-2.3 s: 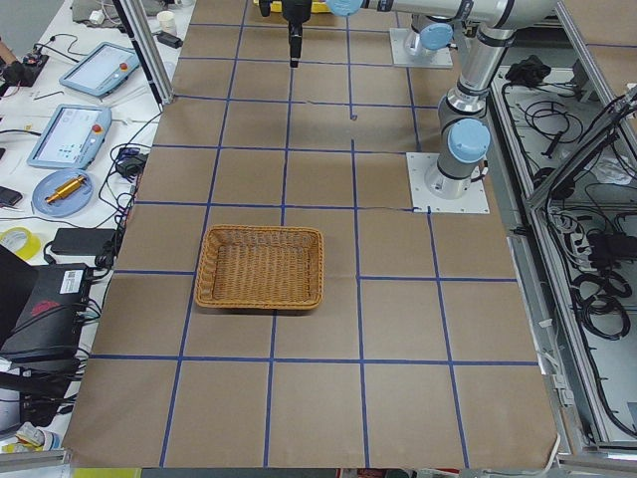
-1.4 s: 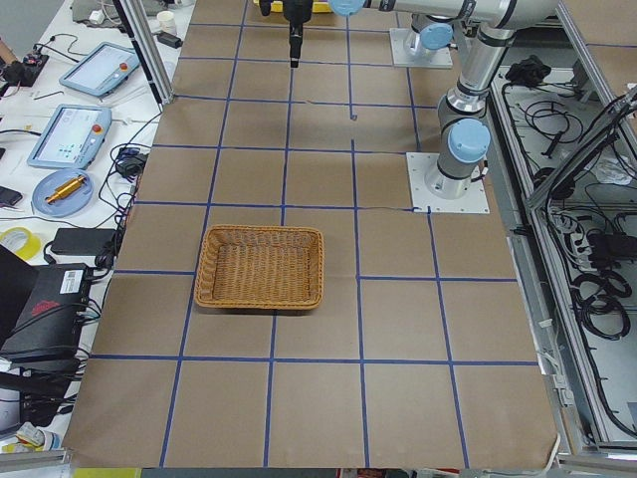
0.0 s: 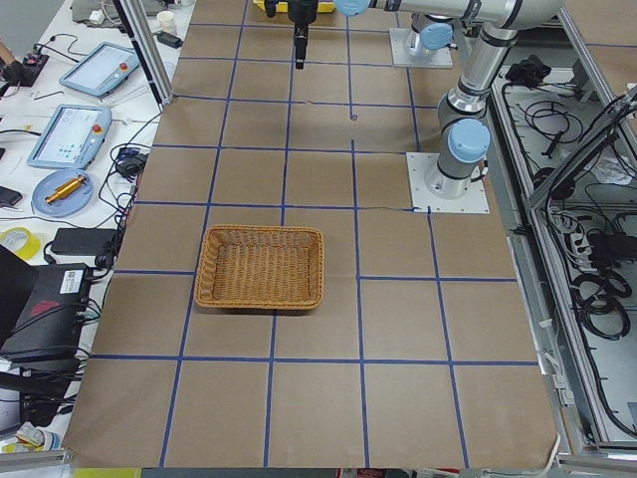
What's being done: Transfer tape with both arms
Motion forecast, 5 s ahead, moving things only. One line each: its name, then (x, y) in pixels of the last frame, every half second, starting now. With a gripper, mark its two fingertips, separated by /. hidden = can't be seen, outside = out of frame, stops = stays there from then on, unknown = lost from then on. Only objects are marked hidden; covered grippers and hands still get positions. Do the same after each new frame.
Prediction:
robot's right gripper: outside outside outside outside outside outside (295, 3)/outside (299, 3)/outside outside outside (281, 20)/(282, 16)

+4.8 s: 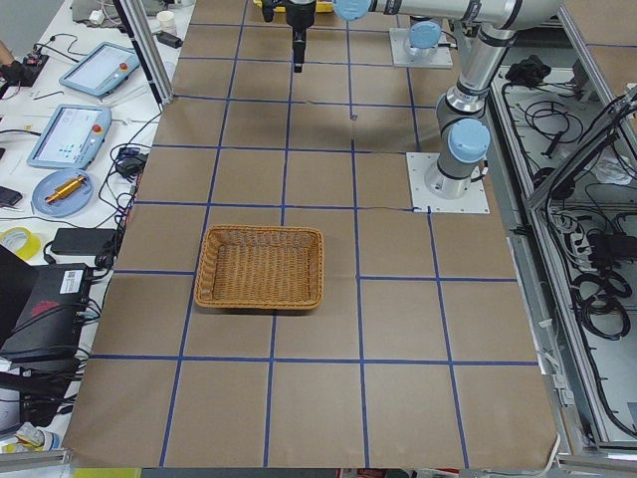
yellow tape roll: hidden hidden hidden (293, 95) (291, 97) (291, 99) (291, 99) (291, 99) (280, 102) (267, 105) (257, 119)
robot's left gripper: (298, 73)/(298, 54) (293, 80)/(296, 60) (286, 110)/(289, 90) (273, 133)/(273, 111) (281, 116)/(271, 94) (294, 100)/(280, 82) (301, 100)/(286, 84) (307, 106)/(292, 93) (299, 104)/(295, 100) (271, 102)/(268, 98) (260, 146)/(260, 141)
robot's right gripper: outside (285, 49)/(286, 45) (286, 91)/(288, 88) (285, 103)/(288, 101) (277, 102)/(284, 95) (273, 64)/(280, 52) (289, 22)/(292, 7) (303, 11)/outside (299, 2)/outside outside outside

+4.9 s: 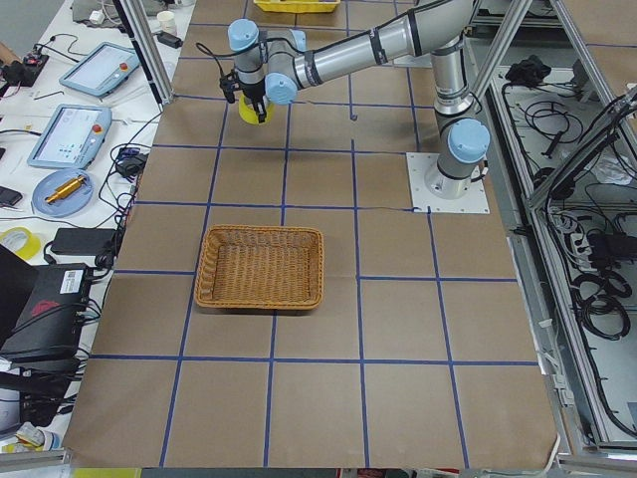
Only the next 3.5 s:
yellow tape roll: (256, 109) (261, 165) (267, 222) (272, 272) (270, 276) stops
robot's left gripper: (261, 135)/(260, 130) (266, 199)/(267, 194) (273, 255)/(275, 248) (270, 273)/(273, 263) (257, 255)/(268, 231) (262, 159)/(272, 139) (288, 81)/(289, 64) (296, 63)/(297, 46)

